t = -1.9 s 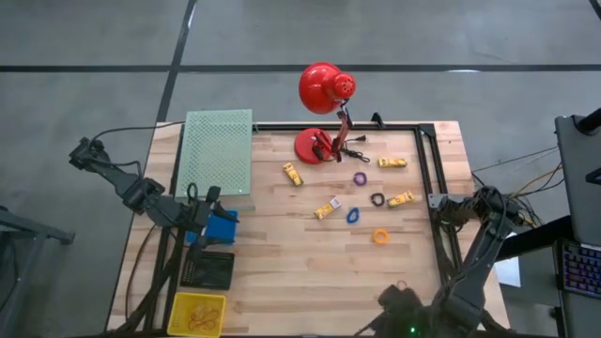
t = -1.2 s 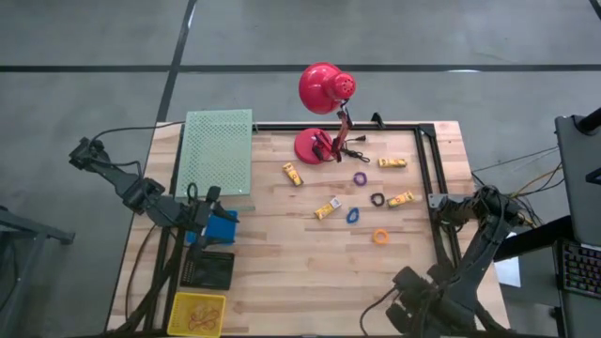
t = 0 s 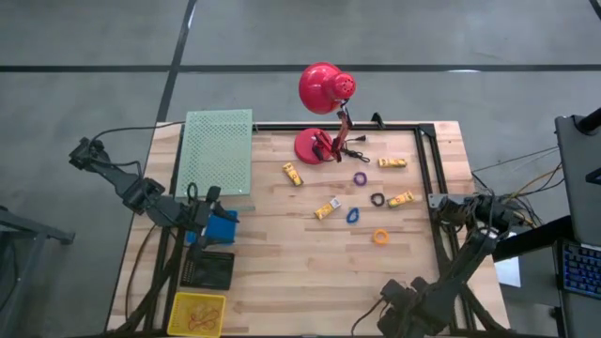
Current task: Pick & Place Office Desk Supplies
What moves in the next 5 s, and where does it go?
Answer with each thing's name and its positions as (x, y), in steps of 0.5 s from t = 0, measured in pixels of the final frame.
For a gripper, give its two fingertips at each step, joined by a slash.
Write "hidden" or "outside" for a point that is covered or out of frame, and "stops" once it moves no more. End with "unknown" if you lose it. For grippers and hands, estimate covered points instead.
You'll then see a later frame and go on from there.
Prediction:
red rubber band: (401, 291) (400, 291) (399, 290) (390, 289) (376, 287) (362, 286) (330, 277) (290, 279) (271, 284) (263, 282) (258, 280)
robot's right gripper: (393, 314)/(400, 306) (394, 314)/(400, 307) (398, 307)/(401, 304) (399, 306)/(399, 306) (393, 306)/(393, 306) (365, 296)/(365, 296) (328, 282)/(328, 282) (289, 285)/(289, 285) (270, 292)/(270, 292) (262, 289)/(262, 289) (256, 284)/(256, 284)

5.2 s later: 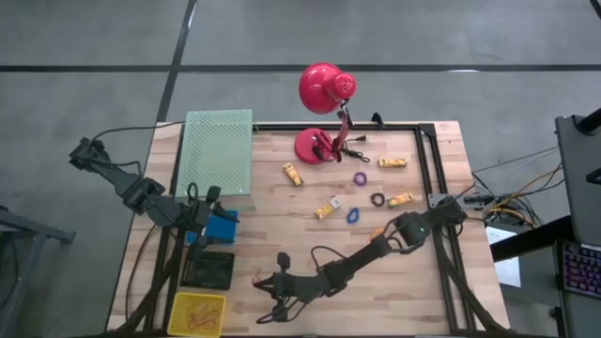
red rubber band: (255, 279) (242, 285) (241, 289) stops
robot's left gripper: (240, 223)/(234, 242) (240, 223)/(234, 242) (239, 223)/(234, 242) (240, 223)/(234, 242) (240, 223)/(234, 242) (239, 223)/(234, 242) (239, 223)/(234, 241) (239, 223)/(234, 241) (239, 223)/(234, 241) (239, 223)/(234, 242) (246, 238)/(243, 255)
robot's right gripper: (254, 286)/(254, 286) (242, 293)/(242, 293) (241, 293)/(241, 291) (240, 295)/(241, 288) (245, 291)/(247, 283) (279, 280)/(280, 272) (317, 262)/(317, 254) (342, 249)/(342, 242) stops

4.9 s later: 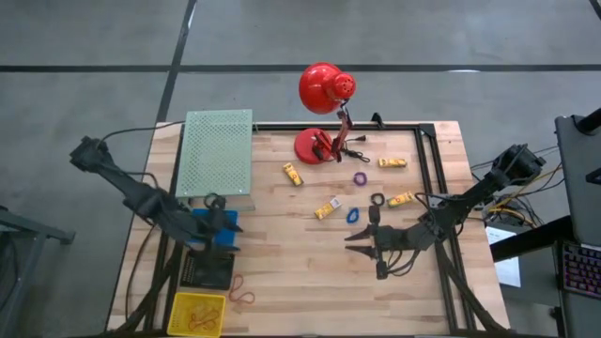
robot's left gripper: (244, 232)/(241, 250) (247, 258)/(246, 276) (244, 276)/(244, 293) (245, 296)/(244, 311) (244, 293)/(243, 308) (244, 292)/(243, 302) (244, 296)/(244, 296) (245, 296)/(245, 296) (250, 294)/(250, 295) (225, 300)/(225, 301) (204, 315)/(205, 316)

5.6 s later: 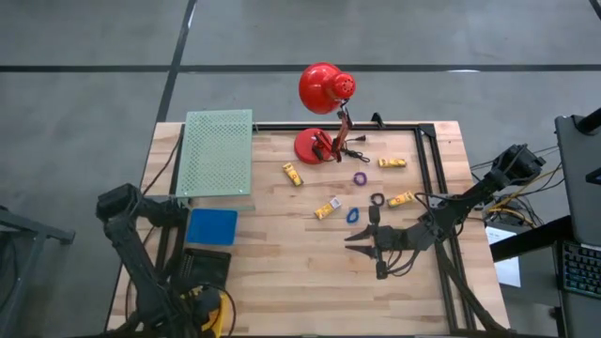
robot's left gripper: (206, 314)/(207, 314) (205, 312)/(205, 312) (205, 309)/(207, 315) (204, 309)/(208, 320) (208, 319)/(210, 331) (207, 317)/(209, 329) (201, 301)/(205, 312) (202, 302)/(205, 313) (202, 312)/(204, 324) (227, 289)/(227, 302) (257, 282)/(255, 296)

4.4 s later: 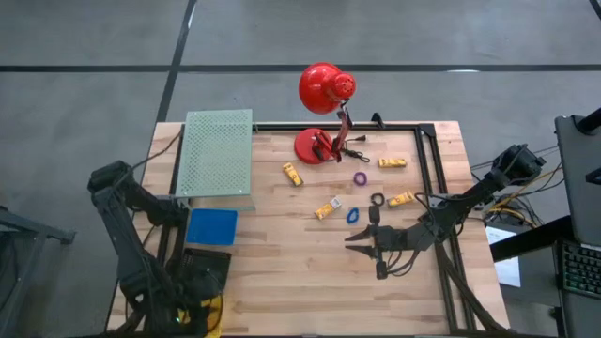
robot's left gripper: (219, 297)/(220, 309) (252, 284)/(249, 298) (279, 261)/(277, 274) (298, 213)/(298, 225) (298, 198)/(298, 210) (287, 180)/(285, 191) (291, 179)/(288, 188) (298, 177)/(294, 187) (304, 179)/(298, 194) (304, 179)/(298, 195) (299, 185)/(293, 200)

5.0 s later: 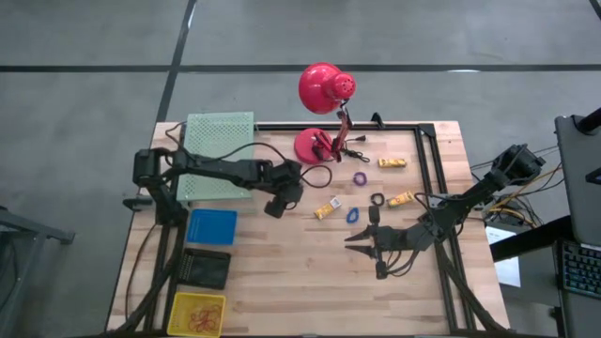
robot's left gripper: (299, 185)/(293, 200) (301, 175)/(294, 189) (299, 172)/(293, 185) (297, 173)/(293, 184) (296, 178)/(293, 184) (297, 187)/(293, 194) (294, 207)/(290, 215) (280, 227)/(276, 235) (271, 241)/(268, 250) (241, 259)/(240, 268) (212, 258)/(213, 267)

